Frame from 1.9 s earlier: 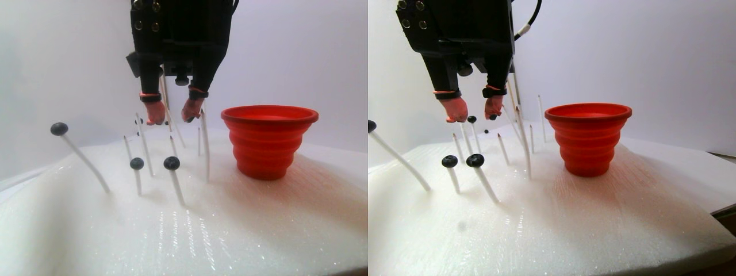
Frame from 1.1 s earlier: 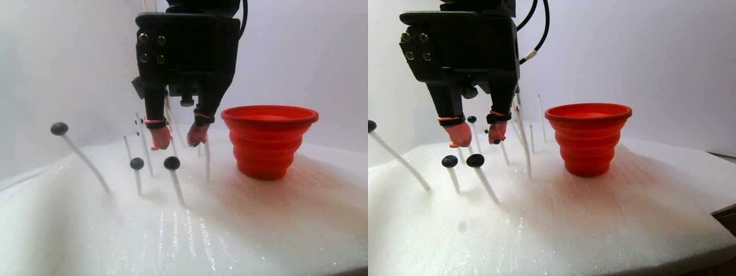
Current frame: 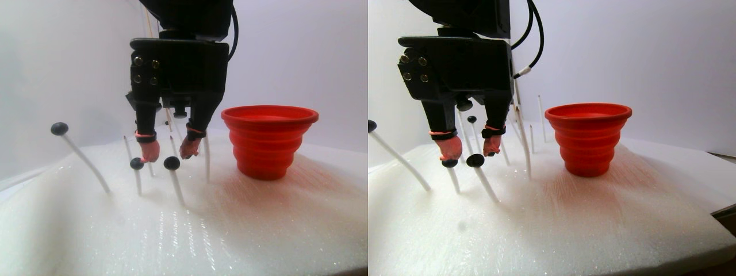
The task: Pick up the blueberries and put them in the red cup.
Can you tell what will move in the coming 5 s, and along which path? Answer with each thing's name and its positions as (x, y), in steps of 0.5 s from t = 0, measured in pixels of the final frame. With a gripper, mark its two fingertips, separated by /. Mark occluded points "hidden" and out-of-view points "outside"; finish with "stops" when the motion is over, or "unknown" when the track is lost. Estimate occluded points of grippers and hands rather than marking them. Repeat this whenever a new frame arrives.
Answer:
dark blueberry: (171, 163) (171, 163) (172, 163) (174, 162) (174, 157) (175, 143) (181, 126) (195, 110) (206, 98) (221, 90) (235, 83)
black gripper with pink fingertips: (152, 160)/(186, 156) (152, 166)/(186, 162) (155, 167)/(186, 164) (158, 169)/(186, 166) (159, 164)/(187, 161) (161, 150)/(187, 146) (167, 132)/(193, 129) (181, 117)/(207, 114) (193, 105)/(217, 102) (208, 97)/(232, 93) (222, 90)/(246, 85)

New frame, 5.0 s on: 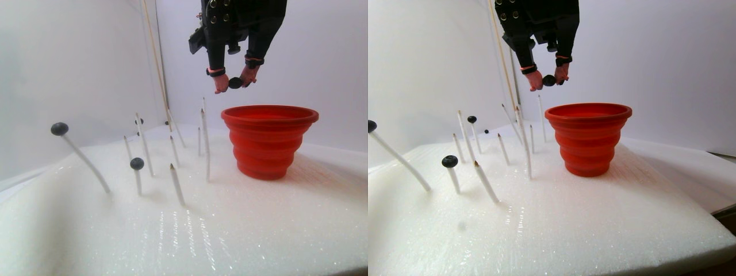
dark blueberry: (235, 83) (251, 84) hidden hidden hidden hidden hidden hidden hidden hidden hidden
black gripper with pink fingertips: (222, 90)/(246, 85) (238, 91)/(260, 86) (235, 94)/(261, 86) (221, 93)/(248, 88) (204, 90)/(230, 86) (182, 86)/(210, 81) (164, 84)/(193, 81) (151, 91)/(181, 89) (142, 107)/(173, 105) (132, 122)/(166, 121) (127, 136)/(162, 134)

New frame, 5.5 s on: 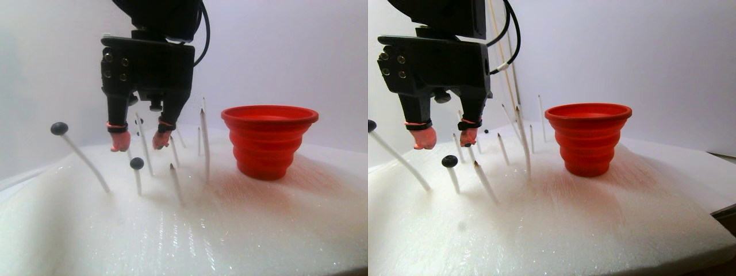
dark blueberry: (137, 163) (137, 163) (137, 163) (137, 163) (137, 163) (137, 163) (137, 163) (139, 163) (144, 154) (151, 139) (158, 124)
black gripper with pink fingertips: (122, 150)/(159, 147) (120, 151)/(155, 150) (121, 156)/(154, 155) (114, 161)/(149, 160) (114, 167)/(150, 165) (117, 169)/(150, 166) (120, 171)/(151, 168) (123, 172)/(151, 169) (129, 163)/(155, 161) (136, 148)/(162, 146) (144, 133)/(170, 131)

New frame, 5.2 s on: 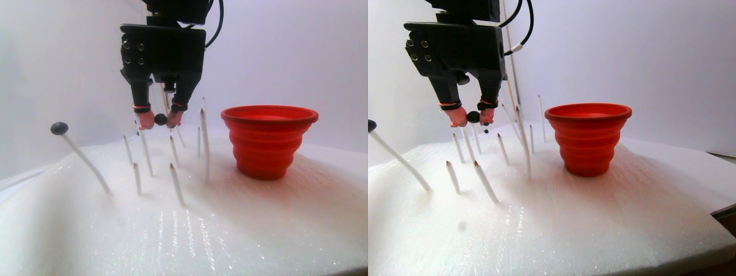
dark blueberry: (161, 118) (170, 105) (184, 95) (201, 90) (217, 86) (236, 84) (247, 90) hidden hidden hidden hidden
black gripper with pink fingertips: (147, 126)/(173, 125) (158, 113)/(182, 111) (171, 103)/(195, 101) (189, 100)/(212, 97) (206, 97)/(229, 92) (223, 95)/(246, 89) (233, 98)/(259, 92) (232, 100)/(260, 94) (217, 95)/(244, 89) (195, 85)/(222, 80) (177, 83)/(204, 79)

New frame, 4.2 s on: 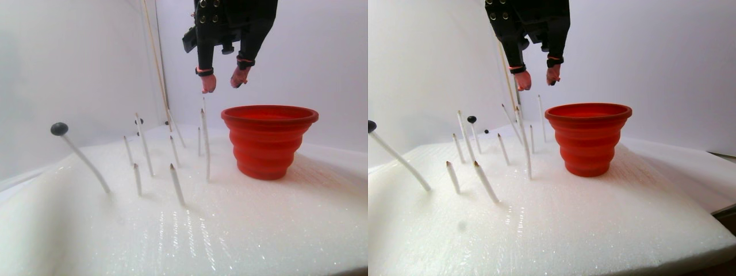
black gripper with pink fingertips: (209, 91)/(236, 85) (186, 81)/(213, 76) (171, 85)/(198, 81) (157, 89)/(183, 86) (147, 92)/(172, 89) (141, 95)/(165, 93) (135, 99)/(159, 98) (132, 106)/(156, 104) (130, 111)/(153, 109) (128, 115)/(151, 112) (127, 118)/(150, 115)

